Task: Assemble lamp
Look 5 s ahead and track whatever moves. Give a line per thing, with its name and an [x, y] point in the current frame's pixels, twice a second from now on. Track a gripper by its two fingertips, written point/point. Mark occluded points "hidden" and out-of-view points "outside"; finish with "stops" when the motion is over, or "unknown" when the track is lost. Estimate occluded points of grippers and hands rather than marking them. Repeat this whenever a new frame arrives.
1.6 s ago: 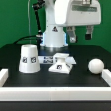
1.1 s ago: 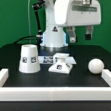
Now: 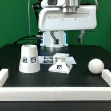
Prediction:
white square lamp base: [61, 64] [61, 64] [61, 64] [61, 64] [61, 64] [61, 64] [61, 64] [65, 69] [77, 74] [88, 79] [91, 79]
gripper: [58, 44]/[77, 43] [57, 46]/[75, 46] [53, 48]/[70, 49] [52, 52]/[69, 53] [53, 57]/[69, 58] [55, 57]/[68, 58] [55, 57]/[68, 58] [57, 62]/[71, 62] [66, 69]/[82, 68] [80, 73]/[97, 72] [86, 74]/[104, 73]

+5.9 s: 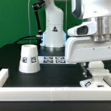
white lamp bulb: [96, 66] [96, 66] [96, 66] [96, 66] [96, 66] [96, 66] [96, 66] [96, 66] [96, 66] [96, 66] [94, 63]
gripper: [90, 76]/[110, 74] [83, 58]/[105, 57] [85, 56]/[104, 56] [83, 57]/[102, 57] [83, 55]/[102, 56] [85, 56]/[104, 56] [85, 57]/[103, 58] [88, 60]/[106, 61] [88, 64]/[106, 65] [87, 66]/[105, 68] [88, 67]/[103, 68]

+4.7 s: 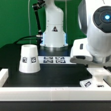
white lamp bulb: [96, 66] [93, 62] [90, 57] [87, 52] [86, 50] [88, 46] [91, 40] [92, 41] [94, 42] [97, 44] [103, 48]
gripper: [87, 66]/[105, 68] [88, 67]/[102, 68] [80, 54]/[96, 54] [80, 56]/[97, 56] [78, 48]/[95, 47] [76, 47]/[94, 45] [78, 42]/[96, 41] [83, 38]/[101, 38] [84, 39]/[101, 40] [88, 41]/[106, 42] [96, 45]/outside

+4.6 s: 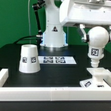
white square lamp base: [97, 80] [97, 80] [96, 80] [95, 80] [94, 80] [93, 80] [92, 80] stops
white lamp bulb: [97, 44] [104, 49] [102, 49] [101, 49] [98, 48] [97, 50] [96, 55] [95, 56] stops
gripper: [89, 41]/[106, 42] [96, 45]/outside [94, 46]/[110, 46] [93, 46]/[109, 47] [89, 44]/[106, 45] [89, 46]/[105, 47] [89, 50]/[105, 51] [88, 52]/[104, 53] [86, 50]/[105, 51] [86, 46]/[105, 47] [86, 49]/[105, 49]

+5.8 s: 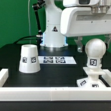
white square lamp base: [92, 79] [94, 79] [96, 79] [98, 79] [99, 79] stops
white lamp bulb: [95, 56] [97, 55] [99, 55] [100, 55] [102, 55] [103, 55] [102, 56] stops
gripper: [84, 51]/[103, 49] [88, 53]/[104, 51] [88, 52]/[106, 51] [92, 51]/outside [94, 51]/outside [98, 51]/outside [98, 51]/outside [92, 52]/outside [91, 52]/outside [94, 54]/outside [97, 52]/[110, 49]

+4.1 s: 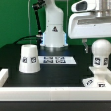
gripper: [91, 52]/outside [95, 54]/outside [98, 52]/[110, 49] [100, 54]/[105, 50] [101, 55]/[101, 51] [100, 54]/[101, 51] [96, 54]/[106, 52] [94, 54]/[109, 52] [92, 53]/[110, 53] [91, 52]/[110, 53] [94, 52]/[110, 54]

